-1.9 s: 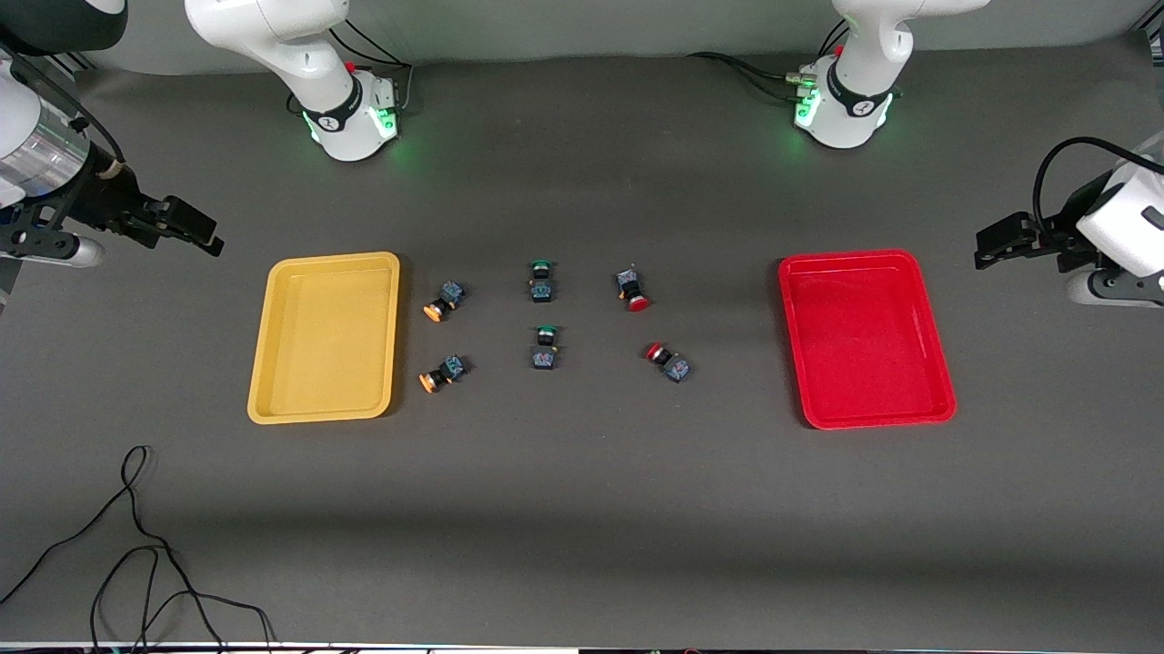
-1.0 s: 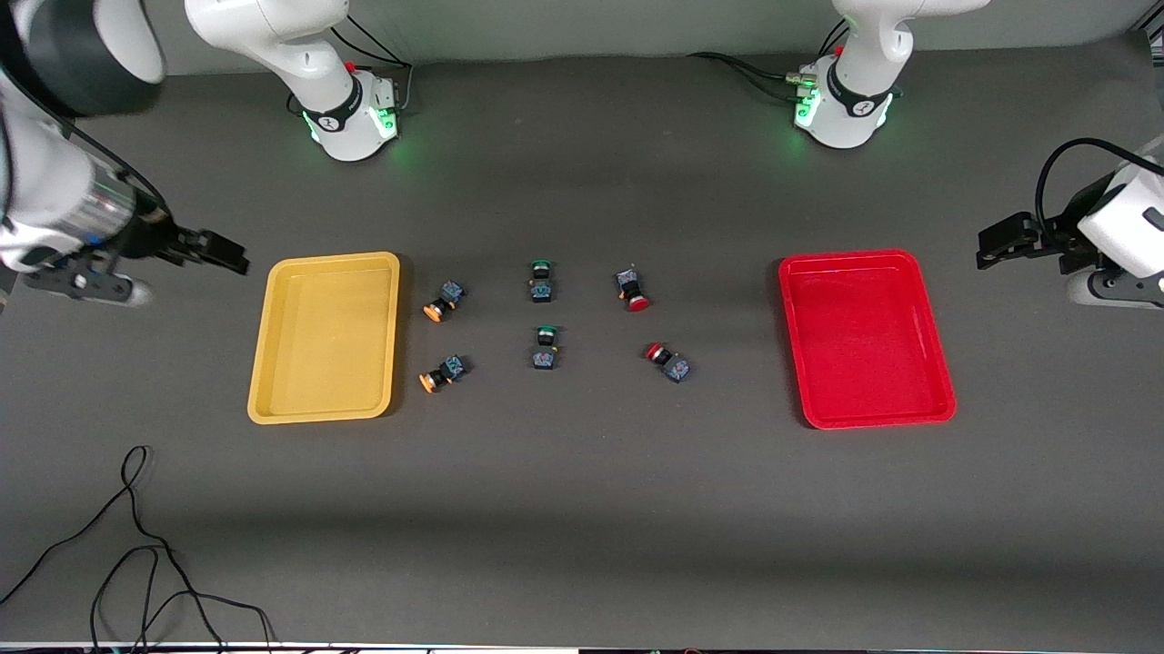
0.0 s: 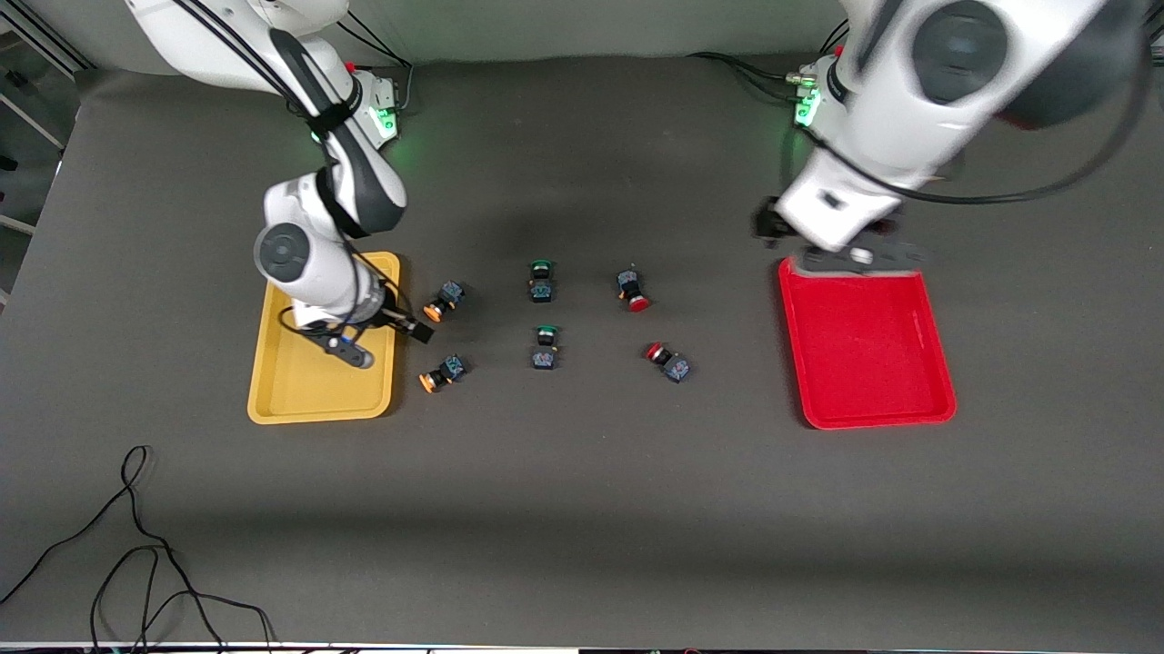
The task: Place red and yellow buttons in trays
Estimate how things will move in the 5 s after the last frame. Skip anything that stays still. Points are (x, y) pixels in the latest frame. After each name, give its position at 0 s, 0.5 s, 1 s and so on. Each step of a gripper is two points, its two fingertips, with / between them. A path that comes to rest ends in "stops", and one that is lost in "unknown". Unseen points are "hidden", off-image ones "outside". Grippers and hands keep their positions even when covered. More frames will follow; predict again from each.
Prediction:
yellow push button: (444, 302) (444, 302) (444, 302) (436, 302) (375, 299) (329, 299) (329, 301) (331, 303) hidden hidden hidden
red push button: (631, 289) (631, 289) (631, 289) hidden hidden hidden hidden (889, 273) (847, 311) (840, 317) hidden
robot's left gripper: (767, 243)/(836, 241) (632, 230)/(694, 224) (598, 269)/(650, 264) (606, 290)/(652, 284) (617, 304)/(652, 298) (632, 308)/(648, 305) (704, 278)/(723, 275) (875, 290)/(895, 288) (832, 327)/(849, 327) (832, 329)/(876, 328) (820, 336)/(876, 328)
robot's right gripper: (389, 314)/(427, 336) (421, 303)/(456, 329) (431, 288)/(463, 311) (441, 297)/(456, 308) (370, 291)/(386, 302) (325, 288)/(341, 298) (318, 294)/(344, 310) (323, 318)/(361, 342) (428, 351)/(462, 381) (436, 359)/(466, 388) (445, 368)/(459, 382)

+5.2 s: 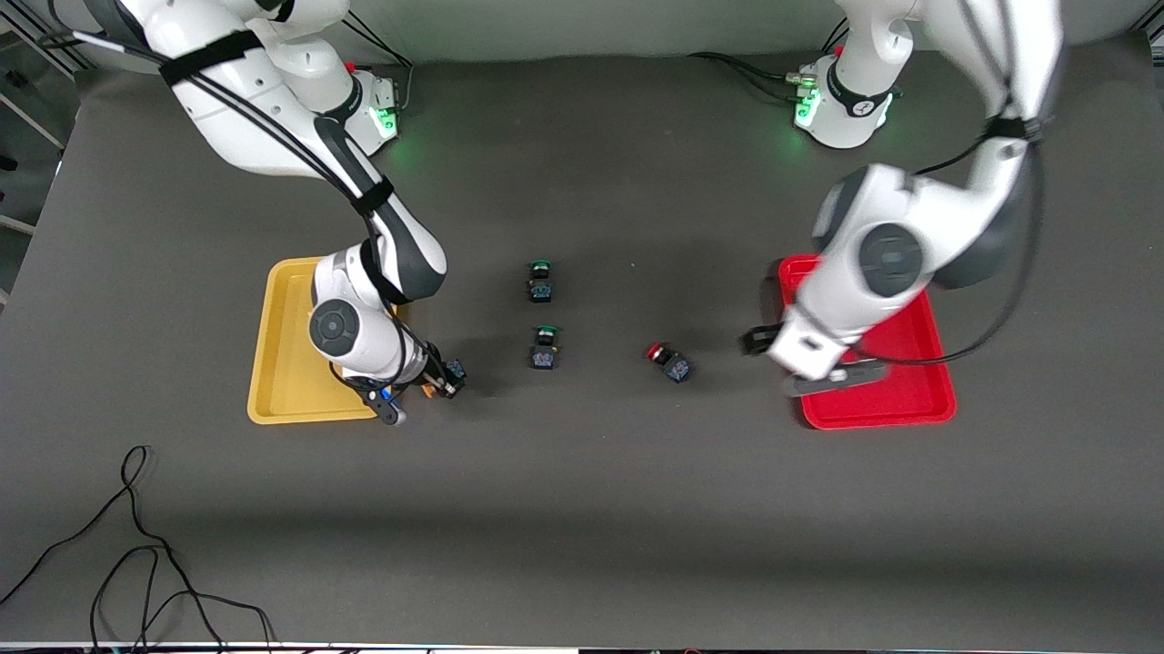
yellow push button: (444, 378) (353, 342) (346, 347) (339, 353) stops
red push button: (667, 362) hidden hidden hidden (667, 362) (667, 362) (673, 360) (738, 349) (873, 327) (884, 332) (877, 342)
robot's left gripper: (757, 351)/(811, 340) (633, 379)/(681, 367) (641, 388)/(685, 372) (650, 385)/(688, 358) (661, 378)/(693, 344) (660, 376)/(687, 343) (667, 369)/(680, 351) (715, 350)/(738, 339) (864, 329)/(890, 329) (877, 334)/(902, 338) (943, 318)/(1004, 330)
robot's right gripper: (444, 370)/(458, 383) (356, 334)/(373, 347) (328, 343)/(344, 353) (324, 348)/(350, 364) (260, 317)/(299, 335) (179, 271)/(231, 279) (145, 242)/(204, 245) (138, 241)/(199, 242) (150, 253)/(213, 254) stops

